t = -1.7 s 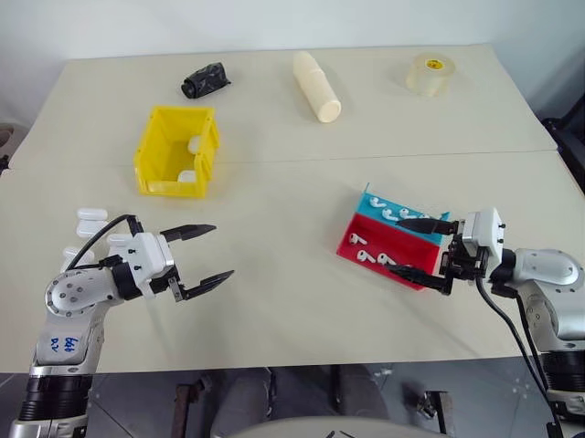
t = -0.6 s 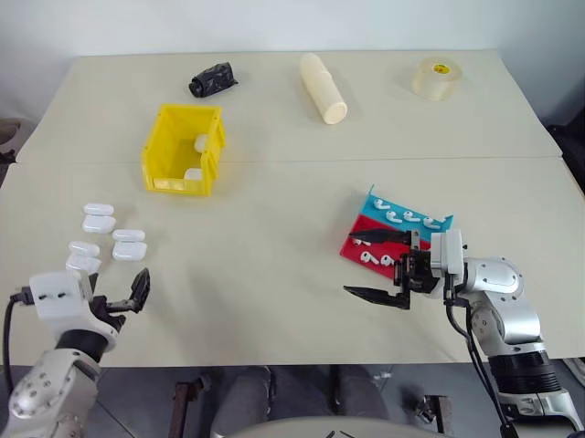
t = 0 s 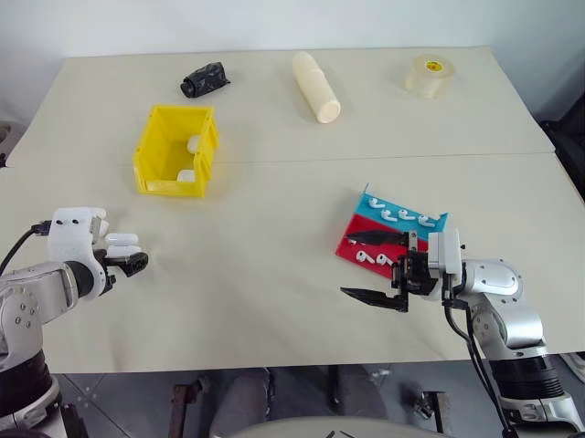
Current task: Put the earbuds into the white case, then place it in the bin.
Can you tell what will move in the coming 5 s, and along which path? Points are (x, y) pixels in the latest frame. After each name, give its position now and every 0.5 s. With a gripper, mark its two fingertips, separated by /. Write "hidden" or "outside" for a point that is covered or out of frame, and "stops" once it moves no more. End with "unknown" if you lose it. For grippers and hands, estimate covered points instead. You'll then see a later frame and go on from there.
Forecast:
white earbud charging case: (123, 246) (123, 249) (123, 251) (198, 237) (274, 234) (300, 243) (308, 249) stops
left gripper: (101, 256)/(146, 256) (103, 256)/(144, 257) (105, 255)/(143, 258) (186, 233)/(217, 254) (266, 220)/(291, 259) (297, 224)/(315, 268) (309, 228)/(323, 273) stops
right gripper: (345, 235)/(340, 288) (342, 235)/(335, 287) (339, 235)/(331, 287) (369, 232)/(353, 281) (416, 245)/(392, 289) (440, 249)/(417, 290) (439, 251)/(419, 289) (416, 254)/(400, 290) (409, 257)/(397, 288) (410, 261)/(403, 282) (411, 266)/(409, 276)

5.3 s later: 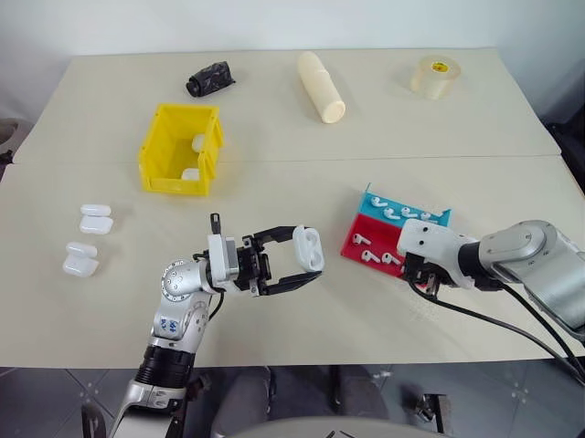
white earbud charging case: (308, 248) (307, 249) (306, 249) (305, 249) (303, 255) (299, 251) (301, 240) (304, 234) (304, 233) (306, 233) (309, 231)
white earbud: (390, 259) (390, 259) (390, 259) (390, 257) (386, 243) (349, 211) (327, 204) (318, 210) (313, 215) (315, 217) (321, 222)
left gripper: (306, 228)/(323, 271) (305, 229)/(322, 272) (304, 229)/(321, 272) (304, 228)/(320, 271) (302, 234)/(318, 279) (297, 232)/(315, 276) (297, 223)/(317, 266) (300, 219)/(319, 262) (301, 219)/(320, 262) (303, 218)/(321, 261) (305, 216)/(324, 259)
right gripper: (408, 262)/(401, 276) (398, 251)/(386, 272) (389, 251)/(381, 266) (389, 252)/(384, 262) (383, 237)/(380, 248) (348, 202)/(341, 216) (326, 193)/(317, 208) (318, 198)/(309, 213) (313, 203)/(304, 218) (315, 204)/(307, 220) (321, 211)/(314, 227)

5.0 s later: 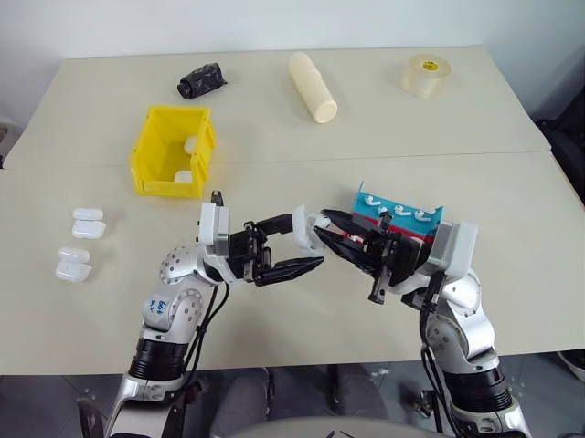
white earbud charging case: (309, 231) (304, 228) (305, 237) (297, 243) (286, 250) (292, 250) (304, 261) (309, 263) (310, 262) (307, 259) (301, 253)
white earbud: (321, 222) (317, 218) (313, 225) (302, 232) (290, 240) (296, 239) (309, 248) (314, 250) (314, 249) (312, 246) (305, 241)
white earbud: (421, 216) (421, 216) (421, 216) (425, 217) (427, 217) (427, 217) (427, 217) (427, 217) (428, 214) (422, 210) (406, 198)
left gripper: (305, 216)/(324, 259) (301, 214)/(322, 255) (302, 222)/(320, 265) (293, 227)/(313, 269) (283, 234)/(302, 275) (288, 233)/(308, 275) (303, 239)/(320, 288) (307, 241)/(324, 290) (308, 239)/(325, 288) (305, 237)/(323, 285) (298, 233)/(317, 279)
right gripper: (321, 211)/(314, 227) (316, 206)/(310, 223) (312, 214)/(305, 231) (350, 214)/(338, 254) (401, 218)/(383, 268) (424, 213)/(405, 255) (438, 189)/(413, 221) (432, 196)/(414, 224) (429, 207)/(423, 217) (422, 203)/(416, 214) (404, 191)/(399, 203)

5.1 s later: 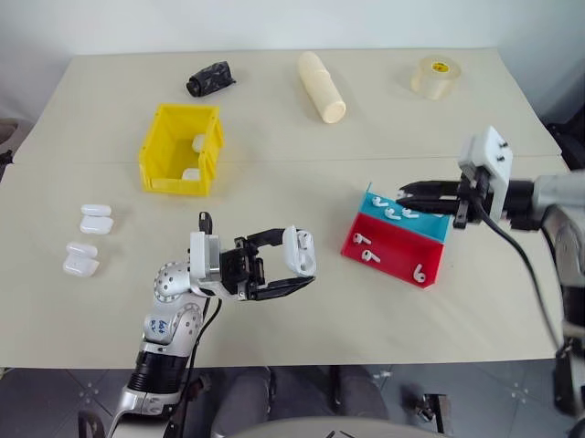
white earbud charging case: (300, 252) (299, 233) (303, 220) (304, 223) (300, 225) (293, 239) (300, 251) (278, 250) (203, 224) (160, 168) (164, 149)
white earbud: (303, 240) (303, 223) (306, 210) (309, 212) (305, 215) hidden hidden hidden hidden hidden hidden
white earbud: (403, 195) (341, 198) (313, 218) (314, 225) (308, 231) hidden hidden hidden hidden hidden hidden
left gripper: (296, 232)/(315, 277) (293, 215)/(316, 260) (298, 206)/(321, 245) (300, 209)/(321, 248) (297, 211)/(315, 251) (292, 224)/(303, 261) (300, 236)/(305, 270) (275, 235)/(286, 268) (193, 217)/(220, 233) (145, 169)/(179, 170) (147, 155)/(183, 164)
right gripper: (400, 189)/(396, 201) (341, 189)/(334, 203) (313, 208)/(306, 224) (314, 215)/(306, 230) (323, 218)/(313, 240) (329, 228)/(322, 247) (304, 247)/(302, 251) (330, 243)/(327, 250) (367, 214)/(350, 247) (375, 197)/(350, 243) (371, 198)/(347, 245)

